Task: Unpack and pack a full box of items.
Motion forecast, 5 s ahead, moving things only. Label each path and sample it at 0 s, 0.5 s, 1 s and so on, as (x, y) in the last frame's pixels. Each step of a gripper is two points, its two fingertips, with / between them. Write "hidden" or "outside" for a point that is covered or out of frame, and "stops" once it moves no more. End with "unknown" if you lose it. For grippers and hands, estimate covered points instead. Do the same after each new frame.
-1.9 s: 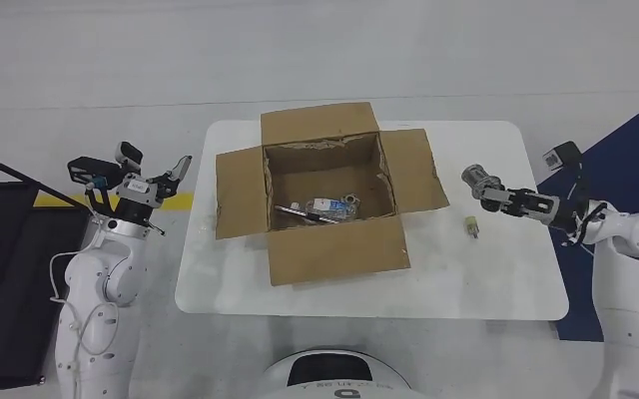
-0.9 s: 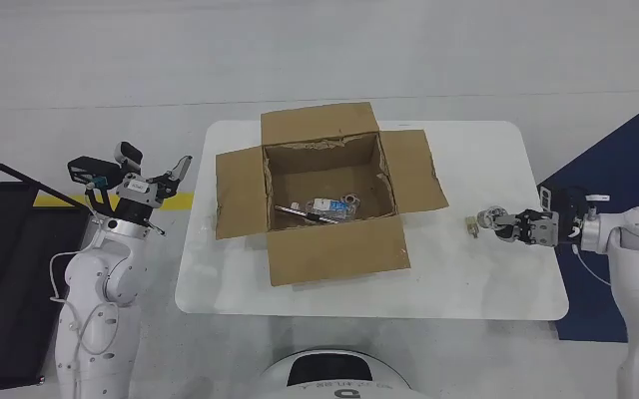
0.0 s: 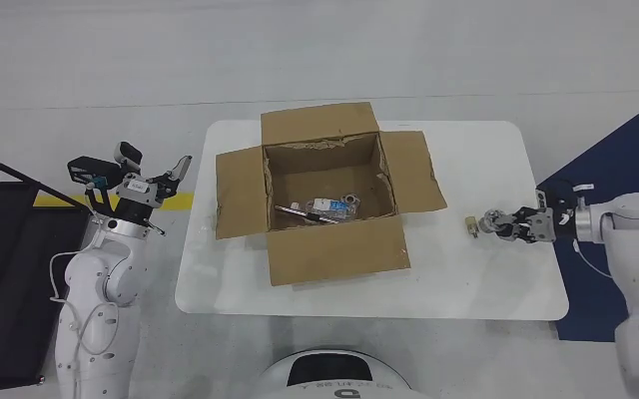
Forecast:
robot's right gripper: (494, 224)/(495, 226) (491, 220)/(492, 227) (496, 210)/(500, 233) (521, 168)/(521, 205) (501, 165)/(503, 194) (409, 192)/(442, 179) (387, 185)/(424, 155) (334, 189)/(366, 146) (329, 213)/(345, 184) (318, 233)/(338, 190) (315, 228)/(340, 188)

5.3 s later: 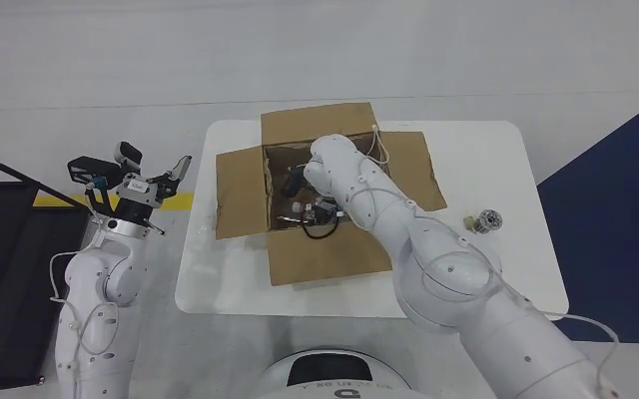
clear plastic water bottle: (326, 210) (329, 202) (329, 191) (332, 160) (352, 187) (357, 193) (357, 195) (356, 196) (352, 193) (348, 189) (348, 196)
robot's right gripper: (318, 232)/(342, 192) (329, 207)/(335, 197) (329, 191)/(334, 185) (333, 150)/(337, 144) (348, 142)/(349, 142) (333, 201)/(364, 174) (337, 216)/(377, 188) (340, 218)/(372, 194) (345, 203)/(356, 194) (345, 188)/(352, 181) (348, 202)/(362, 192)

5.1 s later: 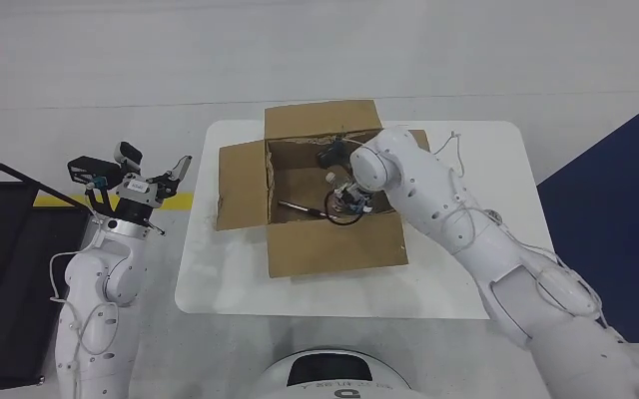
clear plastic water bottle: (348, 198) (350, 198) (351, 198) (349, 184) (356, 168) (401, 166) (440, 177) (448, 202) (446, 209) (440, 215) (436, 214)
robot's right gripper: (341, 207)/(365, 189) (341, 207)/(380, 174) (341, 207)/(367, 182) (341, 192)/(351, 183) (332, 166)/(341, 157) (374, 175)/(385, 164) (434, 174)/(446, 169) (437, 196)/(446, 198) (436, 198)/(444, 203) (432, 201)/(454, 213) (442, 176)/(476, 195)

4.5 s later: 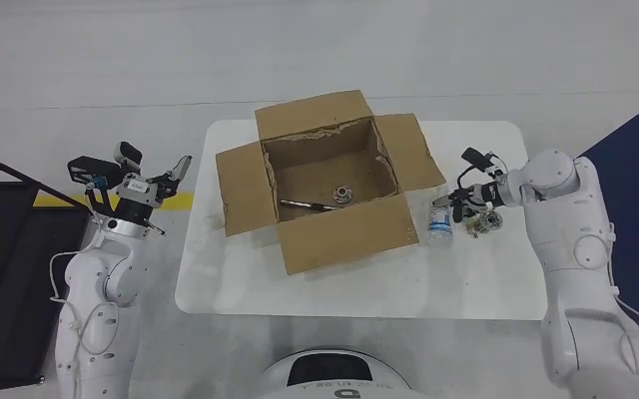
robot's right gripper: (432, 201)/(454, 213) (442, 176)/(476, 195) (429, 162)/(468, 173) (364, 151)/(406, 128) (327, 161)/(363, 126) (336, 186)/(353, 156) (338, 204)/(350, 181) (336, 203)/(346, 184) (337, 203)/(348, 185) (333, 209)/(352, 178) (319, 200)/(341, 164)

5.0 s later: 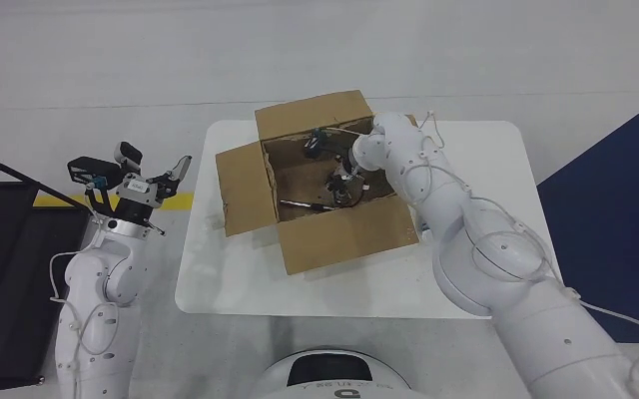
open cardboard box: (330, 181) (330, 181) (330, 181) (330, 181) (330, 181) (330, 181) (330, 181) (331, 182) (333, 189) (336, 196) (336, 198)
round metal flange: (342, 195) (343, 194) (336, 197) (331, 196) (327, 196) (326, 196) (326, 196) (327, 196) (330, 201) (333, 206) (333, 206)
robot's right gripper: (319, 200)/(341, 164) (330, 207)/(350, 170) (328, 215)/(343, 186) (332, 195)/(334, 191) (332, 193)/(333, 191) (322, 207)/(332, 186) (321, 208)/(340, 165) (323, 220)/(343, 175) (321, 246)/(339, 195) (320, 221)/(340, 176) (315, 206)/(339, 167)

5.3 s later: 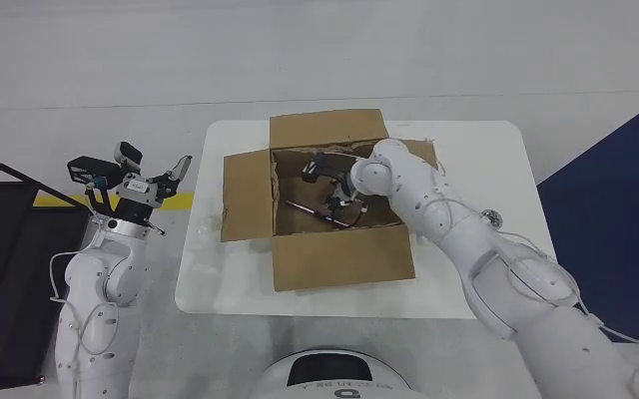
round metal flange: (333, 206) (334, 203) (330, 191) (324, 183) (323, 184) (344, 174) (425, 166) (465, 168) (470, 180) (471, 193) (472, 201)
robot's right gripper: (320, 217)/(337, 186) (326, 212)/(332, 201) (325, 189)/(327, 185) (318, 181)/(320, 177) (319, 185)/(321, 180) (325, 178)/(327, 173) (426, 165)/(429, 160) (471, 158)/(474, 158) (475, 185)/(479, 185) (473, 191)/(477, 192) (469, 194)/(475, 195)

